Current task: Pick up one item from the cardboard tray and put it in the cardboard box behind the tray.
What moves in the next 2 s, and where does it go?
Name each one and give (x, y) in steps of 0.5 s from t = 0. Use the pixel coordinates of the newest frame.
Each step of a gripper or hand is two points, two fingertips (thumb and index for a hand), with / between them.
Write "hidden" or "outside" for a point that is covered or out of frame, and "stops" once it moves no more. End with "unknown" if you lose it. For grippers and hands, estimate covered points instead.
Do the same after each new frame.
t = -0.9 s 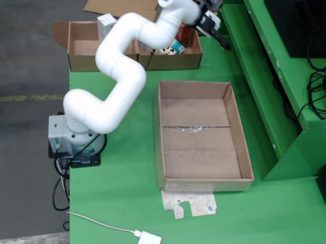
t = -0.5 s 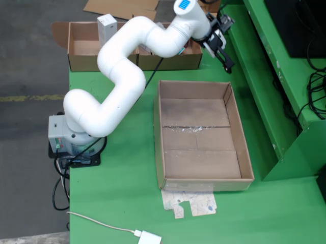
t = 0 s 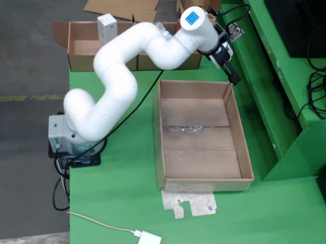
black smartphone: hidden hidden hidden (30, 218) (59, 236)
black robot gripper: (234, 84)/(238, 80) (228, 101)/(233, 98) (211, 127)/(218, 124) (182, 150)/(195, 147) (151, 173)/(166, 172)
human hand: outside outside outside (48, 194)/(47, 238) (58, 218)/(73, 241)

